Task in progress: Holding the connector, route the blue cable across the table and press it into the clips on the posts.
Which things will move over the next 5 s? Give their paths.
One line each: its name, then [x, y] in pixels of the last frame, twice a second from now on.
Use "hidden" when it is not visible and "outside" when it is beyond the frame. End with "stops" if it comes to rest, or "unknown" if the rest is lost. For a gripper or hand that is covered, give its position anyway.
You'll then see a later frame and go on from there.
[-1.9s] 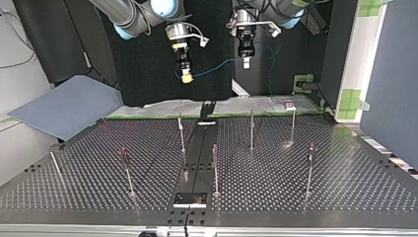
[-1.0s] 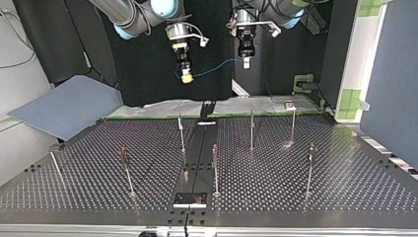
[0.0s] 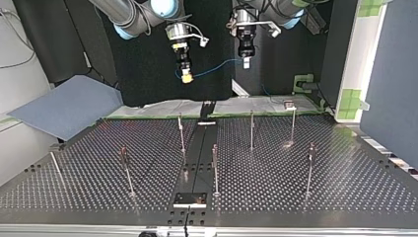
blue cable with yellow connector: [231, 60] [232, 60] [231, 60] [232, 60] [231, 60] [231, 60] [231, 60] [231, 60] [231, 60] [233, 55] [237, 54]
robot's right gripper: [188, 78] [188, 78] [188, 78] [188, 78] [188, 78] [188, 78] [188, 78] [188, 78] [188, 78] [197, 71] [196, 63]

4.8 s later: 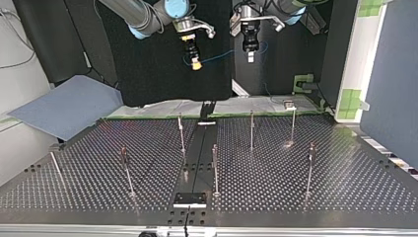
blue cable with yellow connector: [234, 52] [241, 57] [249, 62] [258, 77] [274, 87] [283, 100] [290, 114] [296, 127] [302, 138] [306, 141] [307, 144]
robot's left gripper: [251, 61] [256, 55] [269, 66] [279, 83] [304, 94] [314, 105] [323, 119] [325, 134] [333, 144] [339, 153] [343, 164]
robot's right gripper: [197, 64] [197, 68] [208, 82] [214, 96] [225, 104] [234, 115] [240, 124] [245, 142] [250, 148] [250, 148] [248, 153]

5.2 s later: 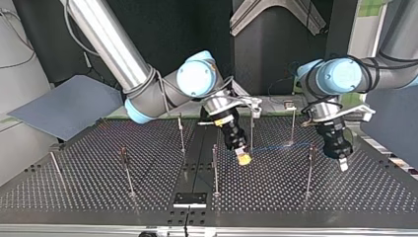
blue cable with yellow connector: [306, 144] [304, 151] [304, 152] [303, 149] [302, 147] [300, 144] [300, 144] [300, 145] [299, 147] [299, 147] [297, 134]
robot's left gripper: [345, 170] [341, 171] [342, 166] [347, 156] [330, 135] [317, 129] [301, 136] [296, 149] [292, 156] [292, 155] [289, 142]
robot's right gripper: [245, 156] [241, 161] [239, 159] [237, 156] [238, 155] [236, 154] [236, 154] [236, 154] [234, 155] [234, 155] [234, 150]

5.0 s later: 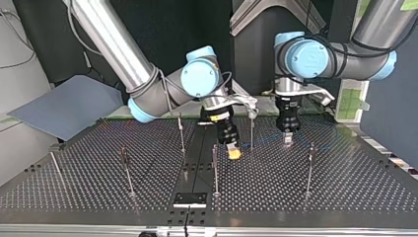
blue cable with yellow connector: [297, 134] [293, 127] [290, 120] [287, 115] [286, 120] [285, 125] [285, 129] [284, 134] [283, 135] [281, 135] [278, 132]
robot's left gripper: [289, 142] [283, 127] [277, 116] [272, 107] [269, 107] [267, 114] [270, 124] [275, 134] [276, 138] [274, 135] [274, 133]
robot's right gripper: [234, 150] [230, 138] [227, 124] [224, 112] [221, 109] [218, 115] [213, 120] [206, 125] [202, 129] [200, 133] [195, 135]

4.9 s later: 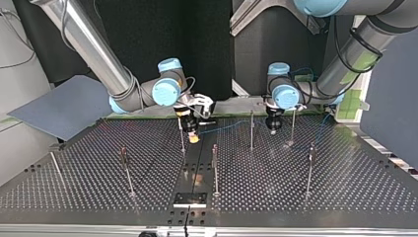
blue cable with yellow connector: [278, 132] [279, 130] [280, 128] [280, 126] [280, 123] [279, 122] [277, 121] stops
robot's left gripper: [274, 134] [278, 127] [273, 117] [266, 111] [248, 107] [241, 116] [237, 123] [236, 122] [237, 123] [234, 123] [230, 130]
robot's right gripper: [195, 135] [199, 133] [204, 128] [204, 127] [203, 127] [201, 128] [200, 130] [199, 131] [198, 132] stops

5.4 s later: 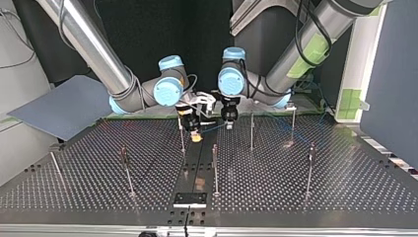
blue cable with yellow connector: [274, 120] [274, 120] [271, 126] [267, 131] [264, 134] [262, 136] [259, 138] [257, 139] [254, 139] [251, 139] [250, 139]
robot's left gripper: [229, 126] [229, 127] [235, 134] [242, 142] [242, 151] [240, 158] [237, 170] [243, 168] [241, 159] [237, 146] [221, 136]
robot's right gripper: [198, 134] [197, 136] [190, 141] [182, 143] [178, 146] [179, 148] [173, 155] [163, 161] [160, 161] [153, 165] [147, 166]

